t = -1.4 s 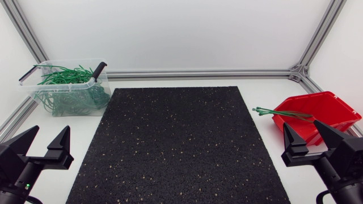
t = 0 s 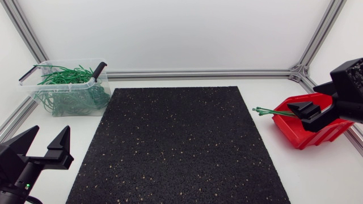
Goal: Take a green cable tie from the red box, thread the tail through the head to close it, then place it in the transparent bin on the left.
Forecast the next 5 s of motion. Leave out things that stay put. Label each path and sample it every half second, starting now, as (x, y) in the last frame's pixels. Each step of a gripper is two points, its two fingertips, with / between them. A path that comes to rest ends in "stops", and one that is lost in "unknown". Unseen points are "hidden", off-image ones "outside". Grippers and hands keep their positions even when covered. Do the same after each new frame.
green cable tie: (286, 114) (286, 114) (286, 114) (286, 114) (296, 120) (304, 124) (306, 126) stops
green cable tie: (282, 113) (282, 113) (282, 113) (282, 113) (287, 118) stops
green cable tie: (285, 114) (285, 114) (285, 114) (285, 114) (289, 120) (292, 125) stops
green cable tie: (285, 112) (285, 112) (285, 112) (285, 112) (291, 118) (297, 122) stops
robot's right gripper: (284, 106)/(314, 89) (273, 121)/(283, 103) (269, 129)/(271, 107) (263, 134)/(263, 113) (276, 148)/(276, 125) (295, 160)/(292, 133) (301, 155)/(300, 126) (297, 142)/(298, 116) (284, 125)/(288, 101) (297, 133)/(300, 108) (295, 149)/(296, 123)

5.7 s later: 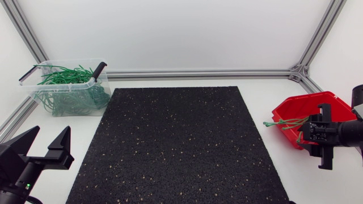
green cable tie: (305, 127) (305, 127) (305, 127) (295, 126) (279, 126) (262, 126) (240, 130) (220, 137) (199, 142) (184, 132) (173, 114)
robot's left gripper: (40, 127)/(73, 127) (40, 127)/(73, 127) (40, 127)/(73, 127) (41, 127)/(73, 127) (41, 127)/(73, 127) (43, 127)/(75, 128) (58, 129)/(87, 132) (70, 107)/(94, 114) (106, 99)/(126, 112) (127, 100)/(150, 117) (140, 96)/(166, 111)
robot's right gripper: (297, 146)/(297, 131) (297, 140)/(297, 133) (296, 139)/(296, 136) (298, 129)/(298, 128) (306, 79)/(307, 79) (272, 96)/(272, 96) (232, 116)/(232, 116) (216, 125)/(216, 125) (192, 122)/(192, 122) (171, 108)/(171, 108) (168, 91)/(168, 91)

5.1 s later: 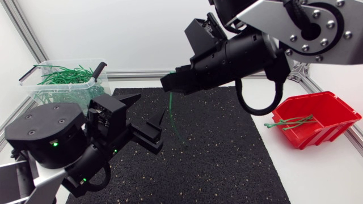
green cable tie: (171, 111) (159, 111) (155, 111) (154, 111) (153, 112) (153, 114) (142, 124) (142, 124) (145, 128) (147, 136) (145, 142)
robot's left gripper: (141, 96)/(167, 110) (140, 92)/(167, 104) (145, 91)/(167, 101) (151, 95)/(163, 101) (154, 97)/(159, 99) (156, 98)/(157, 98) (149, 97)/(149, 97) (149, 98)/(150, 98) (154, 100)/(154, 100) (162, 109)/(162, 109) (161, 118)/(161, 118)
robot's right gripper: (168, 89)/(168, 89) (155, 86)/(155, 86) (153, 89)/(153, 89) (152, 89)/(152, 89) (153, 90)/(153, 90) (137, 91)/(148, 91) (148, 78)/(167, 76) (169, 72)/(180, 65) (170, 107)/(171, 83) (171, 111)/(171, 88) (168, 115)/(167, 99)

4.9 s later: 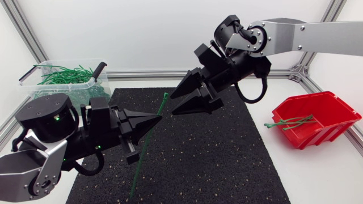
green cable tie: (146, 143) (142, 139) (142, 138) (142, 137) (142, 137) (152, 141) (168, 148) (170, 148) (164, 157) (159, 155) (158, 156)
robot's left gripper: (162, 118)/(162, 118) (158, 109)/(158, 109) (156, 108)/(156, 108) (155, 105)/(155, 105) (155, 106)/(155, 106) (144, 94)/(148, 98) (142, 99)/(146, 104) (152, 107)/(155, 117) (157, 110)/(159, 120) (155, 109)/(156, 115) (155, 110)/(156, 114)
robot's right gripper: (170, 115)/(169, 98) (158, 121)/(156, 108) (148, 124)/(146, 113) (143, 126)/(142, 121) (142, 125)/(142, 125) (150, 132)/(150, 132) (165, 136)/(165, 136) (166, 134)/(166, 134) (161, 142)/(161, 142) (156, 143)/(156, 143) (155, 146)/(155, 146)

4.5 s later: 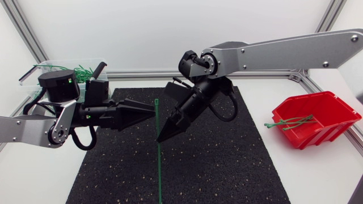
green cable tie: (159, 155) (158, 156) (157, 157) (156, 157) (153, 153) (151, 149) (150, 146) (149, 144) (148, 144) (148, 146) (148, 148)
robot's left gripper: (155, 109)/(156, 115) (155, 110)/(156, 114) (156, 111)/(156, 113) (156, 111)/(157, 112) (157, 112)/(157, 112) (148, 103)/(148, 103) (146, 85)/(146, 85) (151, 81)/(151, 81) (153, 85)/(153, 85) (156, 93)/(156, 93) (156, 94)/(156, 94)
robot's right gripper: (156, 143)/(156, 143) (155, 146)/(155, 146) (154, 145)/(154, 145) (153, 144)/(153, 144) (155, 145)/(155, 144) (162, 141)/(166, 125) (190, 134)/(194, 112) (192, 109)/(195, 79) (177, 120)/(169, 87) (160, 165)/(143, 146) (151, 198)/(134, 193)

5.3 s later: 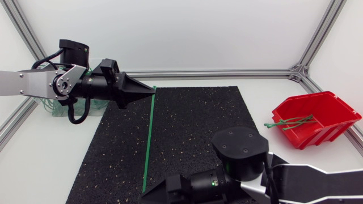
green cable tie: (148, 149) (151, 150) (154, 151) (156, 153) (159, 156) (161, 160) (164, 157) (168, 150) (172, 142) (174, 142) (177, 144)
robot's left gripper: (156, 94)/(156, 94) (157, 95)/(157, 95) (157, 98)/(157, 97) (152, 102)/(152, 102) (151, 110)/(151, 110) (156, 112)/(156, 112) (164, 119)/(164, 119) (163, 115)/(163, 115) (162, 111)/(162, 111) (162, 113)/(162, 113) (163, 116)/(163, 116)
robot's right gripper: (149, 203)/(136, 200) (145, 200)/(139, 199) (140, 200)/(139, 200) (137, 177)/(137, 177) (140, 196)/(140, 196) (141, 189)/(141, 189) (145, 157)/(145, 157) (156, 138)/(156, 138) (164, 130)/(164, 130) (166, 129)/(166, 129) (168, 128)/(168, 128)

